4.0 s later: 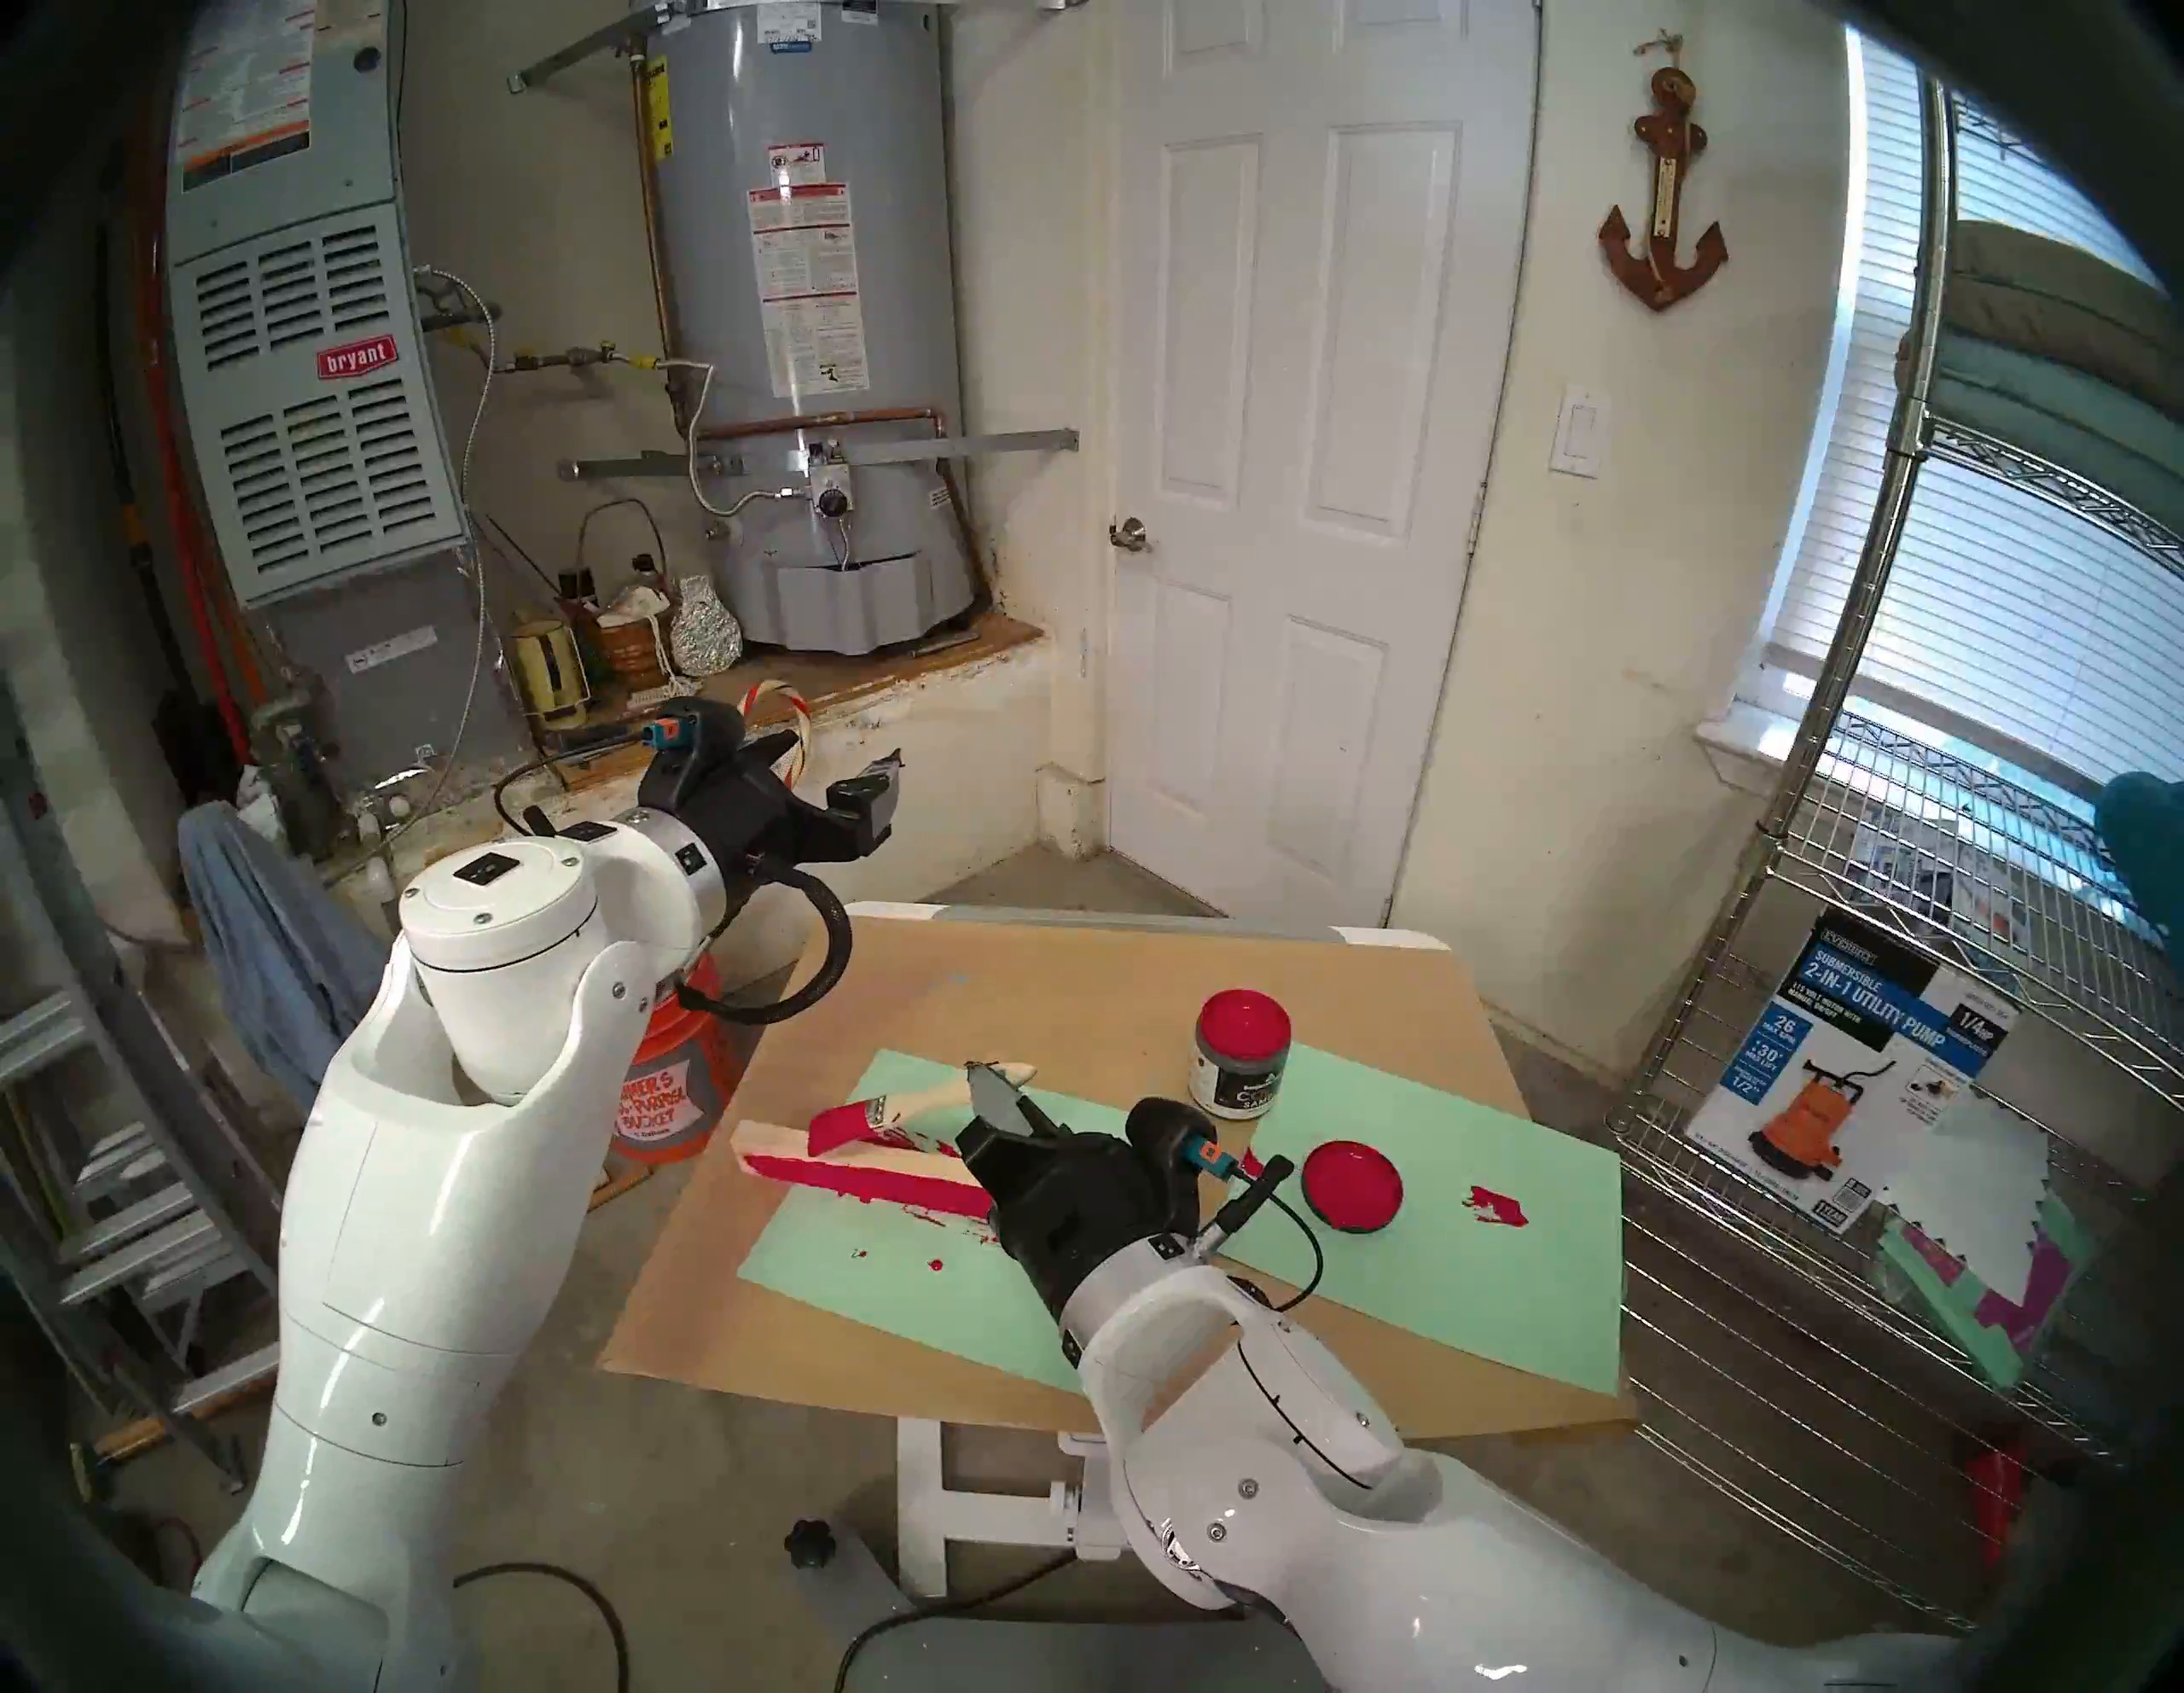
wooden-handled paintbrush: (911, 1102) (910, 1105) (908, 1108) (908, 1113) (911, 1126) (928, 1123) (942, 1129) (967, 1135) (997, 1139) (1025, 1145) (1051, 1150)
robot's left gripper: (794, 731)/(896, 750) (748, 740)/(851, 757) (744, 728)/(846, 746) stops
robot's right gripper: (981, 1073)/(978, 1071) (957, 1082)/(955, 1080) (963, 1087)/(960, 1085) (976, 1083)/(974, 1081) (974, 1098)/(971, 1096) (994, 1093)/(991, 1091) (1009, 1102)/(1007, 1100) (1038, 1106)/(1035, 1105) (1068, 1112)/(1065, 1110) (1089, 1118)/(1086, 1116) (1121, 1122)/(1118, 1120)

